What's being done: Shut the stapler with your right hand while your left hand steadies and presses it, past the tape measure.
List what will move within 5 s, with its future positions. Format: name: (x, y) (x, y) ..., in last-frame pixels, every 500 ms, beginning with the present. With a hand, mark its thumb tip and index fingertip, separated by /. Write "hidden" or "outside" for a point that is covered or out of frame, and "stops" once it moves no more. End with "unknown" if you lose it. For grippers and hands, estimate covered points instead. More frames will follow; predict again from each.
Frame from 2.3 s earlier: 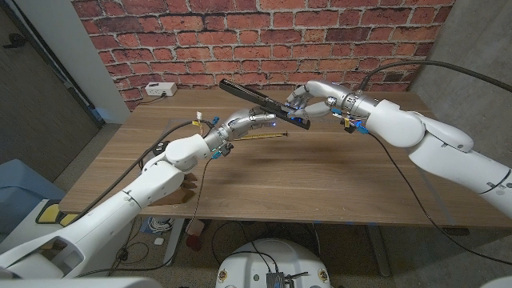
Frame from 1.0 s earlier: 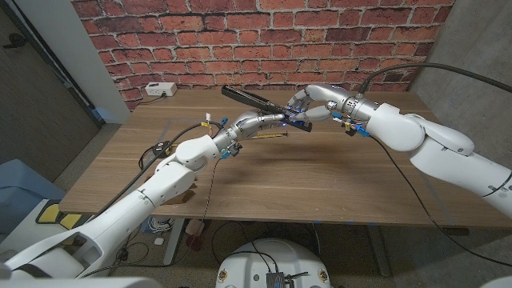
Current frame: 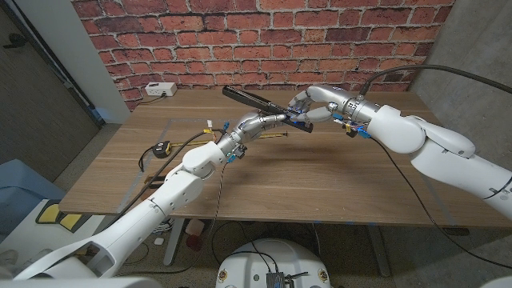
black stapler: (267, 108) (267, 108) (268, 108) (269, 108) (269, 108) (268, 108) (266, 107) (262, 107) (257, 107) stops
left robot hand: (286, 117)/(274, 110) (284, 116)/(273, 110) (285, 116)/(273, 110) (284, 116)/(273, 110) (285, 115)/(273, 110) (285, 115)/(272, 109) (282, 114)/(269, 109) (278, 114)/(265, 108) stops
right robot hand: (291, 118)/(288, 108) (291, 119)/(288, 108) (292, 120)/(289, 109) (291, 118)/(289, 108) (289, 115)/(289, 104) (288, 114)/(289, 98) (286, 112)/(288, 94) (280, 108)/(282, 91) (275, 105)/(276, 89) (267, 103)/(266, 85) (259, 101)/(255, 81)

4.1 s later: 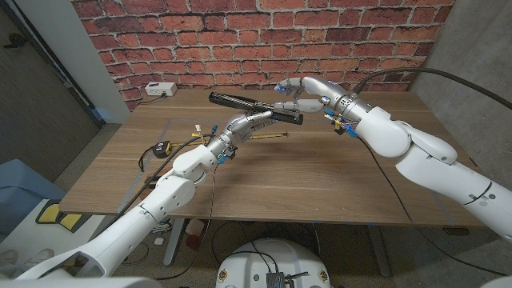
black stapler: (256, 107) (257, 106) (258, 105) (260, 103) (264, 102) (268, 101) (271, 101) (273, 102) stops
left robot hand: (272, 113)/(259, 108) (274, 112)/(260, 107) (275, 111)/(261, 107) (278, 110)/(264, 105) (283, 110)/(268, 104) (287, 110)/(272, 104) (290, 110)/(275, 104) (292, 112)/(277, 105) stops
right robot hand: (274, 105)/(275, 88) (266, 102)/(264, 84) (258, 100)/(253, 81) (250, 100)/(242, 79) (244, 100)/(233, 78) (239, 100)/(226, 77) (236, 98)/(221, 76) stops

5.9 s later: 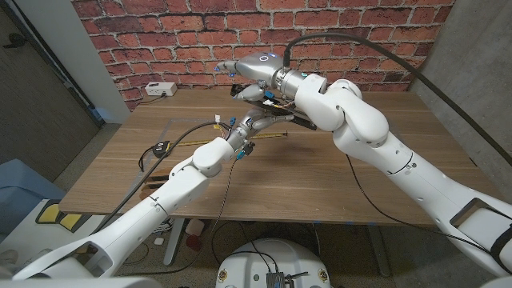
robot's right hand: (235, 83) (235, 84) (236, 88) (236, 89) (236, 89) (238, 95) (241, 98) (243, 97) (243, 96) (242, 94) (246, 91)

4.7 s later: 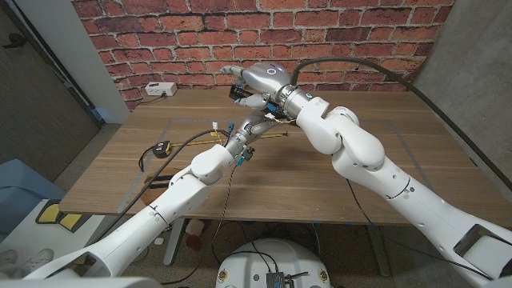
black stapler: (272, 109) (273, 107) (275, 107) (277, 107) (280, 107) (281, 106) (282, 105) (284, 101) (285, 101) stops
right robot hand: (235, 101)/(221, 70) (238, 97)/(225, 63) (243, 95)/(229, 60) (248, 92)/(236, 59) (255, 90)/(245, 59) (260, 90)/(253, 58) (265, 89)/(258, 57) (269, 91)/(261, 59) (275, 92)/(268, 59) (288, 94)/(278, 62) (300, 96)/(288, 65)

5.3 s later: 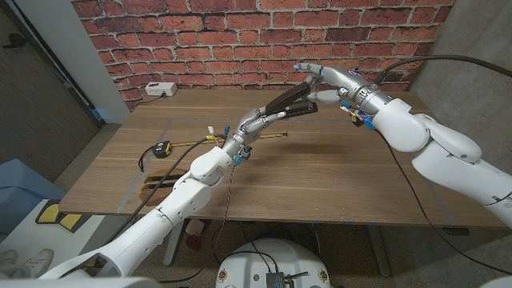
right robot hand: (307, 97)/(294, 66) (309, 98)/(298, 66) (308, 99)/(302, 68) (308, 102)/(304, 69) (307, 105)/(302, 70) (303, 107)/(299, 70) (300, 108)/(296, 69) (298, 108)/(291, 70) (294, 109)/(285, 72) (291, 112)/(278, 77) (292, 113)/(272, 82)

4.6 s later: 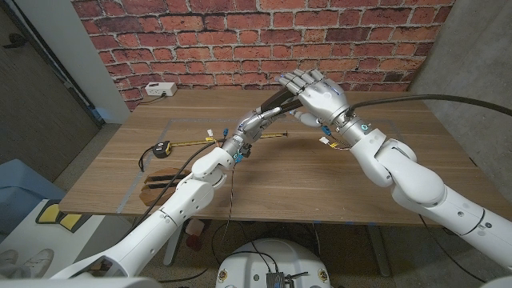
black stapler: (286, 99) (285, 100) (284, 101) (286, 100) (286, 100) (287, 101) (287, 101) (290, 100) (290, 99) (293, 97) (295, 94)
right robot hand: (290, 112)/(277, 78) (292, 113)/(270, 83) (294, 114)/(271, 87) (295, 113)/(273, 90) (296, 112)/(275, 92) (296, 112)/(277, 94) (297, 111)/(279, 95) (299, 110)/(282, 94) (301, 109)/(284, 92) (303, 106)/(285, 88) (306, 104)/(288, 83)

